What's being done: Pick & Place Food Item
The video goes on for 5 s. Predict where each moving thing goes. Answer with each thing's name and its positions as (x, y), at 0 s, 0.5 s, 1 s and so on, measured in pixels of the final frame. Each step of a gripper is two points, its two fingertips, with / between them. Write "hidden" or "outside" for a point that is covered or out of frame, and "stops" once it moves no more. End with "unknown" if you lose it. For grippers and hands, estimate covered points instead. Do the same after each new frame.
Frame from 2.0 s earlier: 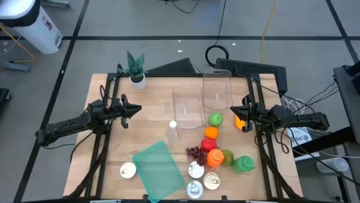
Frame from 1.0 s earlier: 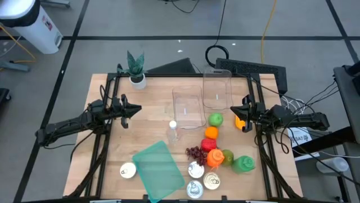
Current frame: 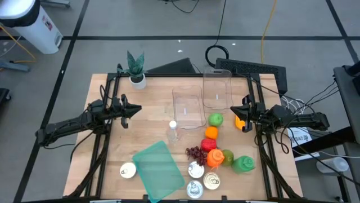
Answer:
robot's right gripper: (228, 110)/(228, 110) (228, 110)/(228, 110) (228, 110)/(228, 110) (228, 110)/(228, 110) (228, 110)/(228, 110) (228, 110)/(228, 110) (228, 110)/(228, 110) (228, 110)/(228, 110) (228, 110)/(228, 110) (228, 110)/(228, 110) (232, 104)/(232, 104)

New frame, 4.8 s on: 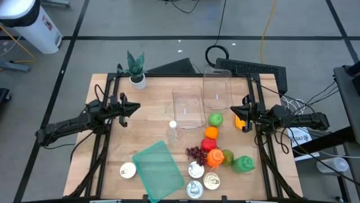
robot's right gripper: (228, 110)/(228, 110) (232, 100)/(233, 97) (242, 105)/(243, 99) (247, 134)/(248, 123) (248, 155)/(249, 143) (250, 163)/(252, 150) (248, 165)/(250, 150) (248, 167)/(251, 150) (247, 167)/(249, 150) (246, 167)/(248, 151) (246, 165)/(247, 154)

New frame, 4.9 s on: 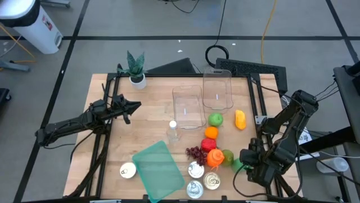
green bottle: (243, 165) (245, 153) (246, 141) (239, 119) (226, 91) (217, 76) (215, 80) (213, 82) stops
robot's right gripper: (245, 166)/(246, 153) (249, 165)/(249, 156) (248, 152)/(247, 143) (247, 115)/(248, 106) (227, 82)/(230, 73) (217, 75)/(219, 69) (214, 77)/(216, 71) (212, 81)/(214, 74) (214, 78)/(217, 68) (230, 76)/(231, 66) (235, 101)/(235, 100)

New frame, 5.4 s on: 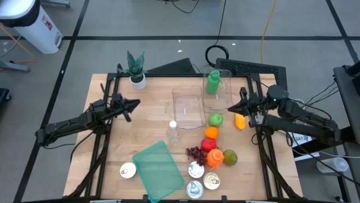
robot's right gripper: (228, 110)/(228, 110) (224, 116)/(224, 116) (223, 118)/(223, 118) (222, 115)/(222, 115) (223, 114)/(223, 114) (231, 120)/(231, 120) (242, 120)/(243, 120) (241, 118)/(249, 111) (235, 121)/(246, 114) (234, 122)/(244, 115) (236, 140)/(239, 130)

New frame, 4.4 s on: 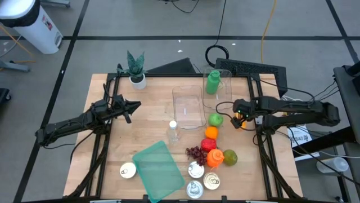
green pear: (229, 157) (229, 157) (229, 157) (229, 157) (229, 157) (229, 157) (229, 157) (229, 157) (230, 156) (234, 148) (241, 120)
robot's right gripper: (235, 122)/(245, 115) (232, 136)/(236, 128) (237, 151)/(238, 136) (236, 162)/(237, 146) (233, 162)/(235, 147) (232, 161)/(234, 147) (233, 159)/(233, 152) (232, 160)/(232, 153) (232, 157)/(232, 156) (237, 153)/(237, 153) (251, 111)/(251, 111)

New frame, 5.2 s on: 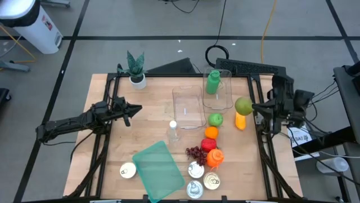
green pear: (244, 106) (246, 123) (216, 112) (199, 104) (195, 105) (194, 109) (194, 115) (192, 112) (190, 110) stops
robot's right gripper: (252, 106)/(252, 106) (259, 129)/(259, 129) (220, 117)/(220, 117) (193, 98)/(193, 98) (189, 100)/(189, 100) (188, 102)/(188, 102) (187, 103)/(187, 100) (208, 95)/(207, 91) (230, 136)/(230, 136) (226, 161)/(226, 161) (233, 187)/(233, 187)

